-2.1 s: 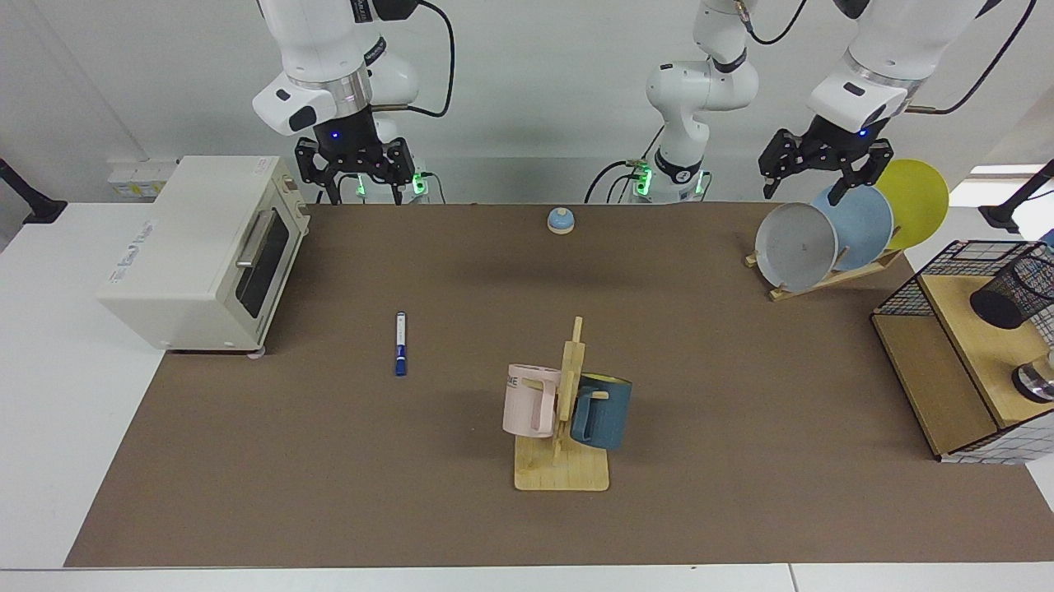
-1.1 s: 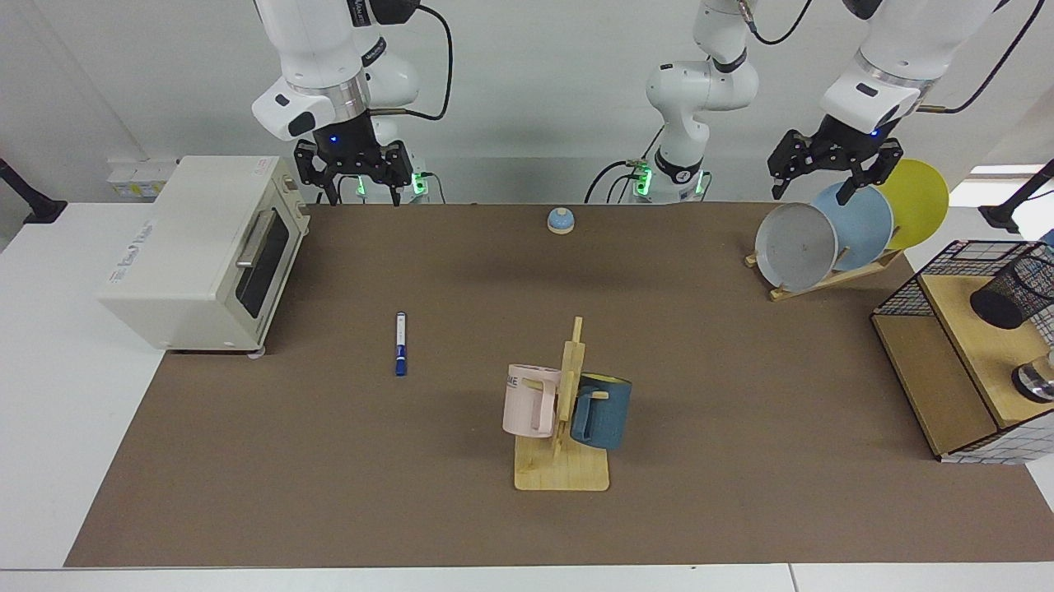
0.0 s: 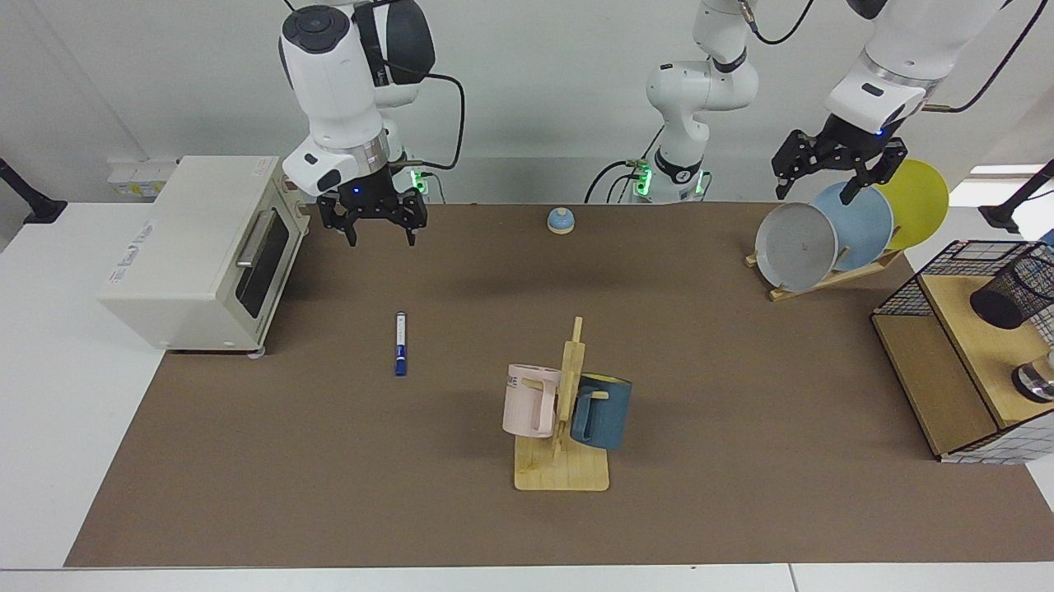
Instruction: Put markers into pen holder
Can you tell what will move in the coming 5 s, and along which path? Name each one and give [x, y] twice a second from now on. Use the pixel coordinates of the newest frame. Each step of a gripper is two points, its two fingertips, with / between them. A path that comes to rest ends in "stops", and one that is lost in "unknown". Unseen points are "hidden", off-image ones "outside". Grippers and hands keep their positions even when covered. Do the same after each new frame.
blue and white marker: [400, 344] [400, 344] [400, 344] [400, 344] [401, 344] [402, 344] [394, 335] [379, 264] [399, 214] [481, 202] [563, 210]
robot's left gripper: [782, 197]/[842, 201] [781, 196]/[842, 200] [778, 193]/[837, 198] [774, 192]/[833, 196] [770, 187]/[829, 192] [770, 188]/[828, 192] [770, 187]/[828, 192] [759, 187]/[817, 192] [762, 189]/[822, 200] [761, 188]/[813, 216] [711, 195]/[747, 234]
robot's right gripper: [357, 244]/[411, 244] [375, 302]/[425, 300] [387, 330]/[433, 329] [382, 354]/[426, 352] [384, 359]/[413, 357] [400, 359]/[407, 358] [393, 354]/[401, 354] [375, 282]/[384, 282] [392, 233]/[401, 234] [495, 206]/[501, 210] [562, 224]/[566, 228]

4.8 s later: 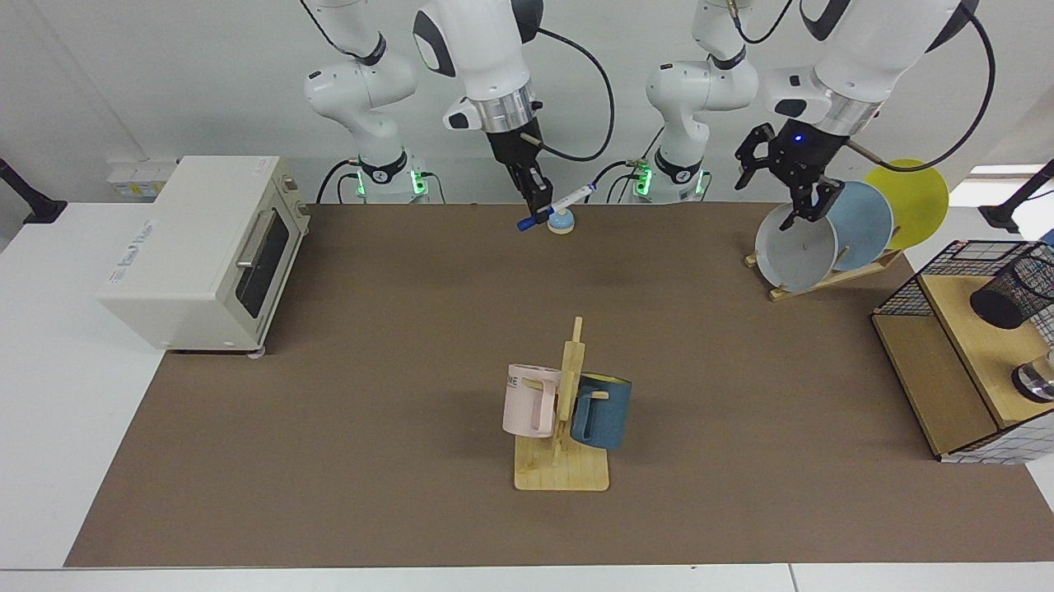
blue and white marker: [555, 207] [579, 215] [598, 230] [598, 231] [600, 233] [633, 246] [685, 262] [781, 266] [887, 244] [976, 221] [1018, 212]
robot's left gripper: [740, 191]/[782, 228] [656, 204]/[683, 242] [620, 213]/[641, 247] [613, 218]/[625, 238] [615, 225]/[619, 232] [630, 231]/[634, 238] [703, 249]/[709, 256] [792, 251]/[801, 256] [908, 212]/[920, 215] [1001, 191]/[1014, 195] outside
robot's right gripper: [539, 217]/[543, 221] [581, 234]/[584, 239] [579, 238]/[582, 243] [579, 238]/[582, 244] [579, 240]/[581, 246] [548, 246]/[562, 270] [473, 244]/[513, 261] [407, 223]/[459, 227] [357, 216]/[412, 217] [330, 205]/[389, 206] [319, 209]/[378, 210]

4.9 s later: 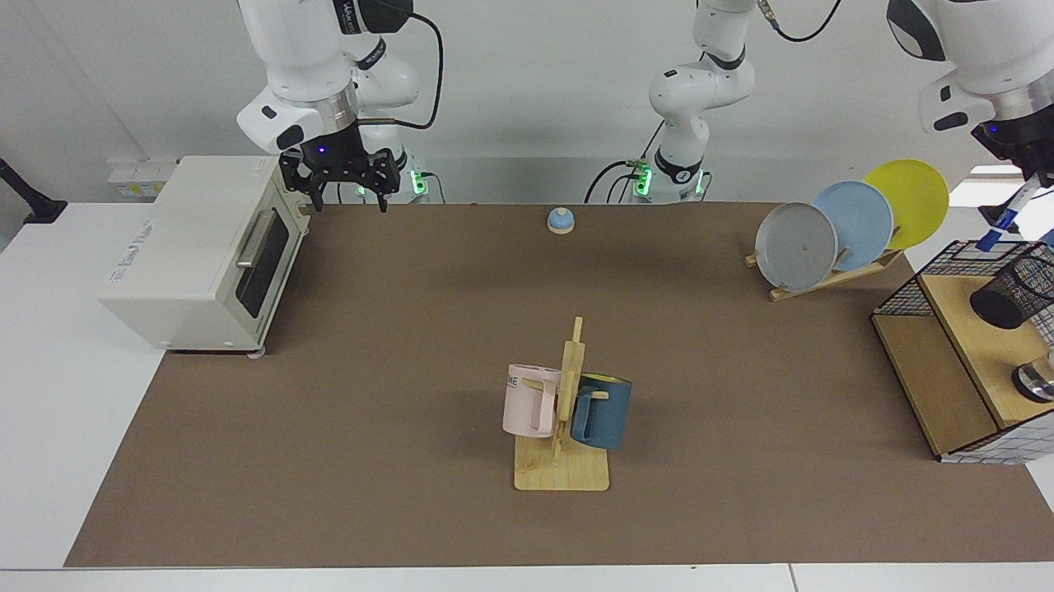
blue and white marker: [1011, 212] [1048, 214] hidden hidden hidden [1049, 268] [1046, 274] [1025, 287] [1014, 293] stops
robot's left gripper: [1047, 175]/outside outside outside outside outside outside outside outside outside outside [1046, 211]/outside

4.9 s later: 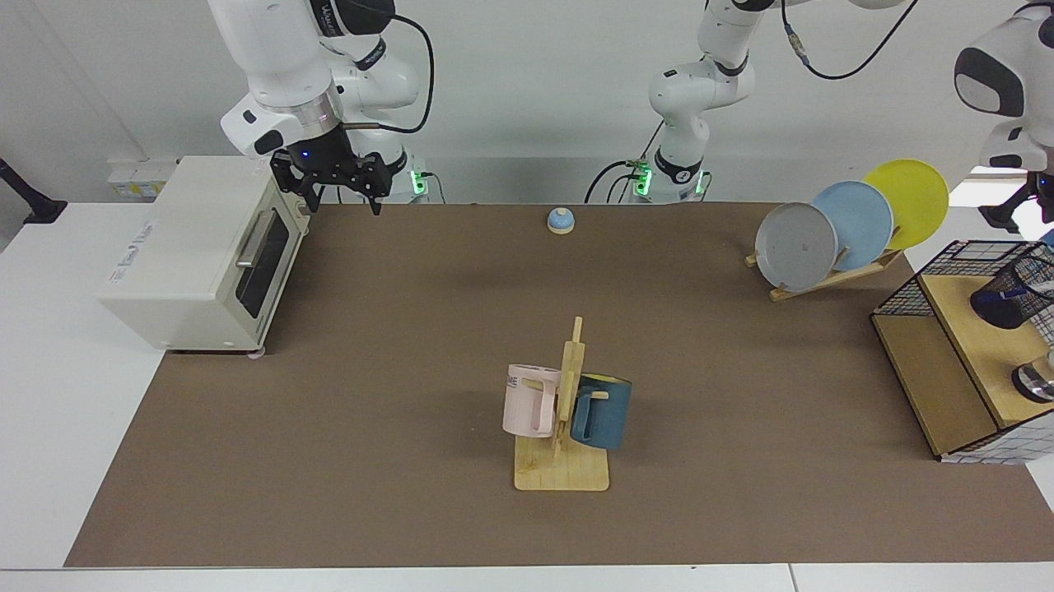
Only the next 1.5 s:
robot's left gripper: outside [942, 181]/[1008, 207] [831, 196]/[898, 214] [777, 193]/[838, 205]

